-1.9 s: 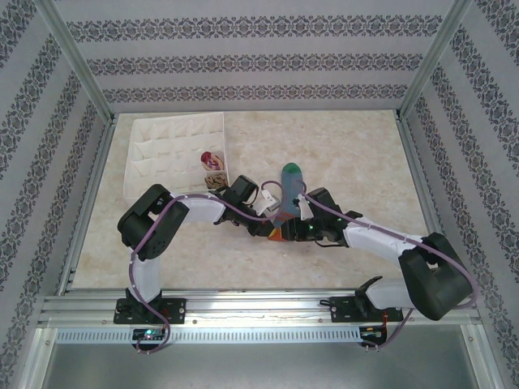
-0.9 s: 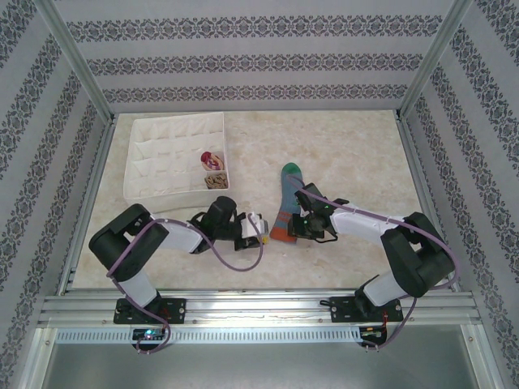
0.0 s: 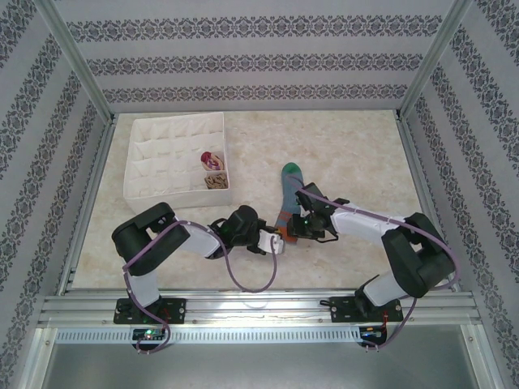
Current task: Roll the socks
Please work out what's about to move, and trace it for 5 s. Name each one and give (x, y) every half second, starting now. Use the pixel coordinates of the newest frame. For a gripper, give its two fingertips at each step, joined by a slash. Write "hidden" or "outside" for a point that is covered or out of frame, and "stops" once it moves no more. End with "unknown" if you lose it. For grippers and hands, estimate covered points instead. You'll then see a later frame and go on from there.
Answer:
blue socks with green toes and orange cuffs: (289, 203) (294, 211) (294, 211) (297, 212) (300, 213) (303, 213) (305, 213) (307, 213) (306, 217) (304, 222) (302, 224)
robot's left gripper: (279, 235)/(279, 235) (282, 246)/(282, 246) (283, 240)/(283, 240) (281, 235)/(281, 235) (278, 233)/(279, 238) (277, 217)/(278, 229) (281, 219)/(283, 231) (280, 216)/(284, 224) (271, 222)/(273, 235) (276, 228)/(274, 238) (278, 239)/(274, 249)
robot's right gripper: (291, 232)/(300, 233) (296, 224)/(301, 225) (288, 239)/(297, 241) (281, 242)/(290, 242) (286, 242)/(287, 242) (288, 240)/(288, 240) (289, 239)/(290, 240) (291, 235)/(291, 235) (289, 235)/(289, 236) (286, 246)/(286, 246) (284, 249)/(285, 249)

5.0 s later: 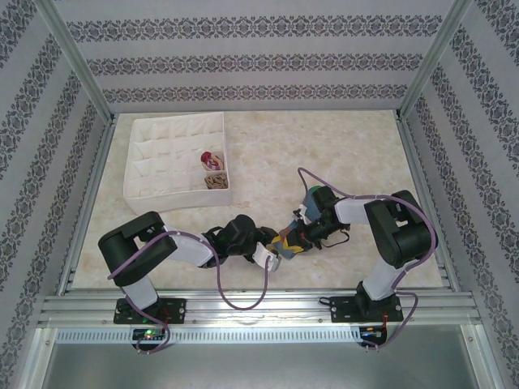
blue socks with green toes and orange cuffs: (302, 224) (307, 223) (310, 226) (310, 226) (309, 226) (306, 226) (303, 225) (298, 222) (294, 219) (292, 218) (290, 217)
robot's left gripper: (279, 239)/(274, 249) (281, 243)/(281, 243) (288, 251)/(288, 251) (290, 250)/(290, 250) (291, 247)/(291, 250) (277, 239)/(274, 254) (284, 241)/(282, 251) (285, 246)/(285, 246) (290, 244)/(290, 245) (291, 240)/(291, 240) (290, 238)/(290, 239)
robot's right gripper: (284, 249)/(285, 249) (284, 243)/(292, 248) (303, 236)/(311, 240) (303, 243)/(311, 248) (303, 249)/(303, 249) (300, 247)/(300, 248) (298, 247)/(298, 247) (295, 245)/(295, 245) (297, 229)/(304, 231) (304, 237)/(311, 240) (302, 238)/(305, 239)

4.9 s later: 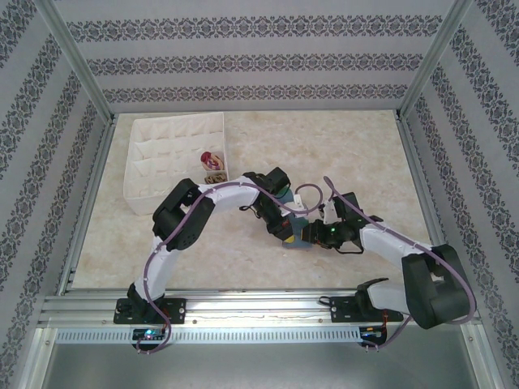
blue socks with green toes and orange cuffs: (291, 217) (286, 214) (284, 212) (283, 211) (283, 211) (283, 210) (280, 208) (277, 206) (272, 205) (270, 203) (275, 207)
robot's left gripper: (290, 239)/(291, 239) (283, 234)/(285, 239) (282, 233)/(281, 247) (284, 233)/(283, 243) (286, 237)/(286, 241) (286, 238)/(286, 238) (285, 230)/(285, 230) (284, 229)/(284, 229) (275, 227)/(276, 240) (276, 224)/(275, 240) (281, 233)/(280, 235)
robot's right gripper: (301, 237)/(307, 240) (299, 235)/(299, 235) (295, 234)/(295, 234) (295, 234)/(295, 234) (294, 234)/(294, 234) (297, 234)/(308, 238) (297, 227)/(308, 229) (292, 225)/(293, 225) (287, 227)/(287, 227) (285, 227)/(285, 227) (287, 233)/(297, 235)

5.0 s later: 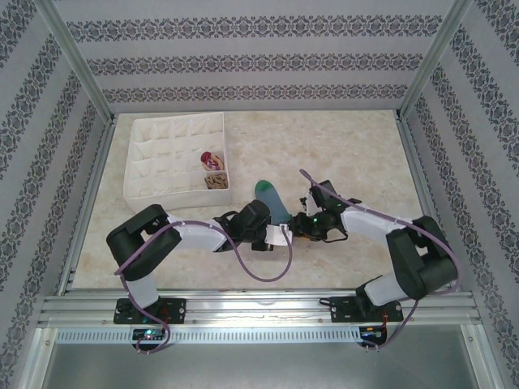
blue socks with green toes and orange cuffs: (275, 207) (274, 213) (271, 215) (269, 216) (268, 219) (270, 221) (270, 221) (270, 221) (270, 221) (271, 220) (273, 217)
robot's left gripper: (281, 234)/(281, 235) (281, 233)/(281, 234) (277, 233)/(278, 234) (270, 216)/(273, 224) (267, 210)/(271, 214) (276, 203)/(280, 208) (270, 198)/(274, 211) (273, 224)/(274, 240) (273, 240)/(273, 242) (272, 245)/(272, 245) (270, 244)/(270, 244)
robot's right gripper: (288, 233)/(297, 235) (289, 230)/(300, 233) (283, 231)/(288, 232) (282, 232)/(282, 232) (280, 238)/(280, 238) (284, 240)/(284, 240) (284, 241)/(285, 241) (284, 241)/(284, 241) (284, 241)/(284, 241) (289, 234)/(293, 235) (272, 228)/(279, 229)

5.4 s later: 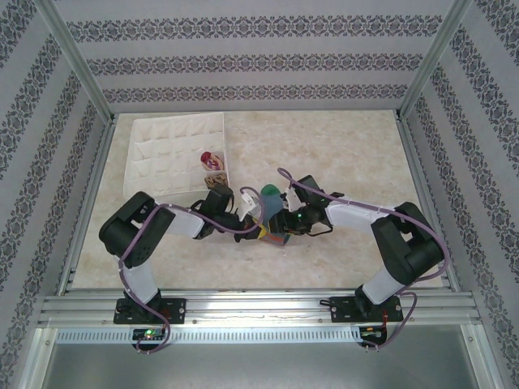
blue socks with green toes and orange cuffs: (275, 215) (276, 214) (277, 214) (278, 214) (284, 215) (294, 217) (297, 213) (294, 211) (292, 210) stops
robot's left gripper: (264, 231)/(265, 231) (265, 225)/(265, 225) (261, 217)/(263, 228) (266, 226)/(264, 239) (272, 229)/(270, 237) (275, 237)/(275, 238) (281, 231)/(281, 231) (283, 228)/(283, 229) (277, 227)/(280, 231) (268, 234)/(267, 249) (282, 212)/(280, 228)
robot's right gripper: (270, 230)/(280, 231) (272, 233)/(275, 233) (274, 232)/(275, 232) (273, 232)/(274, 232) (274, 231)/(277, 233) (283, 231)/(292, 234) (293, 229)/(304, 231) (289, 224)/(299, 224) (295, 224)/(295, 224) (292, 221)/(292, 221) (291, 221)/(291, 221)

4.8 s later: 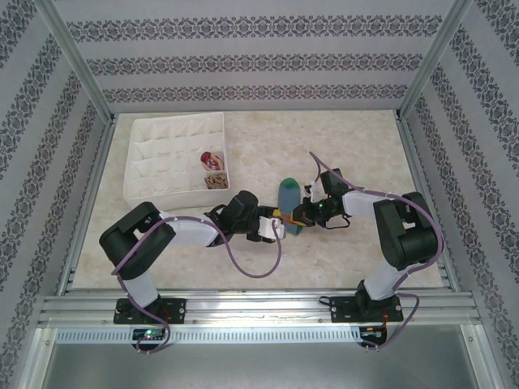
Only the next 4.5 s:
blue socks with green toes and orange cuffs: (289, 207) (289, 207) (291, 213) (286, 213) (282, 213) stops
robot's left gripper: (279, 216)/(277, 232) (281, 219)/(280, 226) (285, 227)/(285, 227) (280, 228)/(280, 228) (277, 225)/(279, 227) (270, 219)/(271, 233) (279, 219)/(278, 232) (279, 222)/(279, 228) stops
robot's right gripper: (291, 221)/(291, 221) (291, 221)/(291, 222) (292, 222)/(303, 226) (292, 222)/(304, 225) (286, 224)/(288, 224) (283, 223)/(284, 224) (283, 223)/(283, 224) (285, 226)/(295, 229) (293, 218)/(304, 220) (286, 224)/(294, 224)

